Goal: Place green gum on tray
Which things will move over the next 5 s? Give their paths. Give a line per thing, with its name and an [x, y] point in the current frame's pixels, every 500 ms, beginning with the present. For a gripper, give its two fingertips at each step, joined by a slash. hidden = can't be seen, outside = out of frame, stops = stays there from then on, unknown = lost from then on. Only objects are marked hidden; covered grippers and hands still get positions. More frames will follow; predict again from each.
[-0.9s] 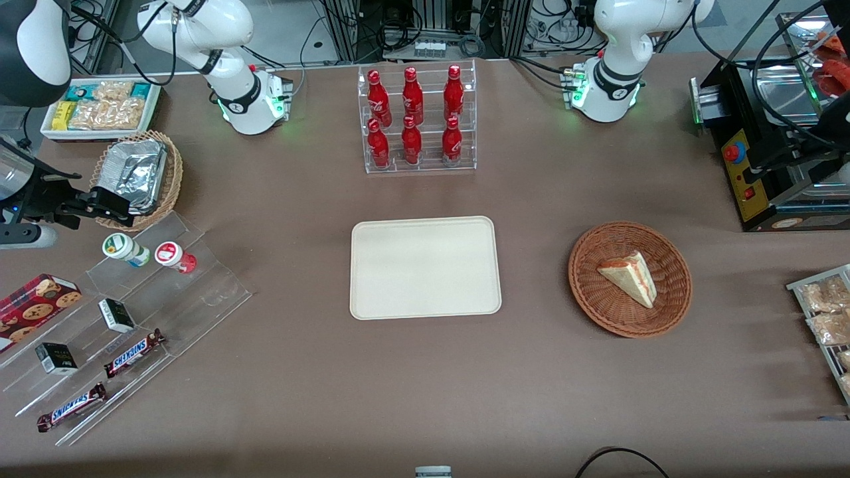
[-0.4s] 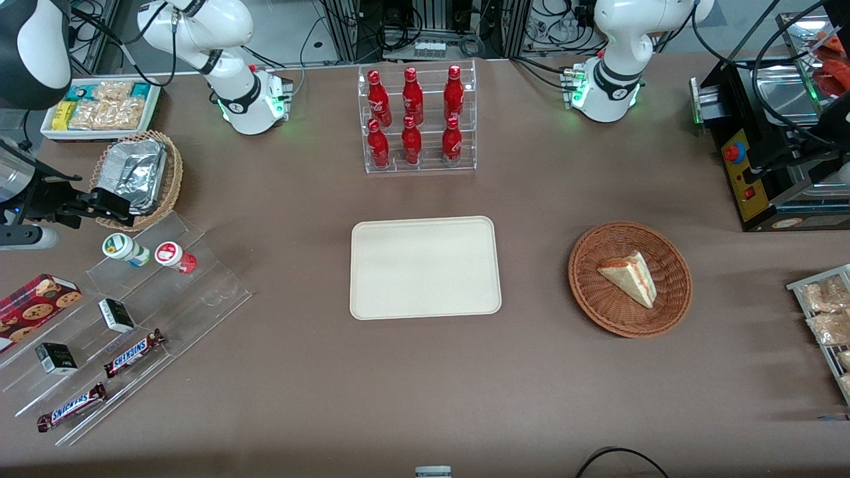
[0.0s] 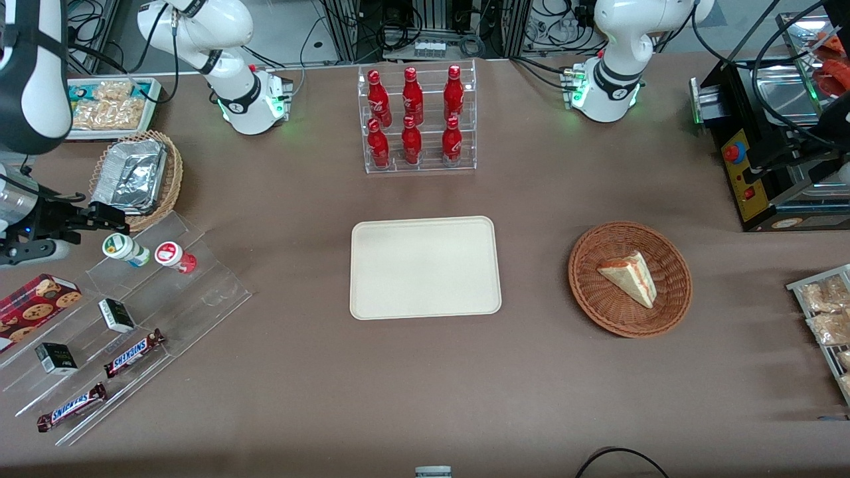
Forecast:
green gum container: [126, 248] [126, 248] [126, 248] [126, 248] [126, 248] [137, 248] [153, 248] [194, 249] [323, 250] [402, 260] hidden
gripper: [82, 240]/[127, 231] [78, 259]/[120, 239] [95, 254]/[134, 234] [100, 255]/[137, 236] [110, 255]/[134, 243] [89, 254]/[114, 241] [100, 246]/[128, 232] [177, 249]/[204, 236] [309, 242]/[337, 237] [397, 260]/[421, 259] [411, 264]/[434, 264]

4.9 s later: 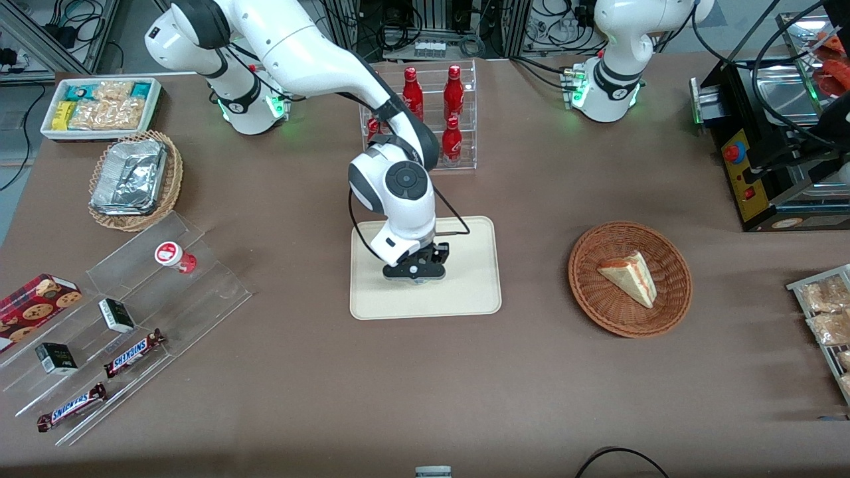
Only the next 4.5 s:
gripper: [409, 267]/[431, 267] [417, 256]/[439, 256] [415, 254]/[437, 254] [415, 256]/[436, 256] [409, 257]/[443, 256] [360, 237]/[402, 239] [232, 218]/[278, 221] [139, 209]/[186, 208] [122, 213]/[170, 211] [85, 213]/[132, 214]

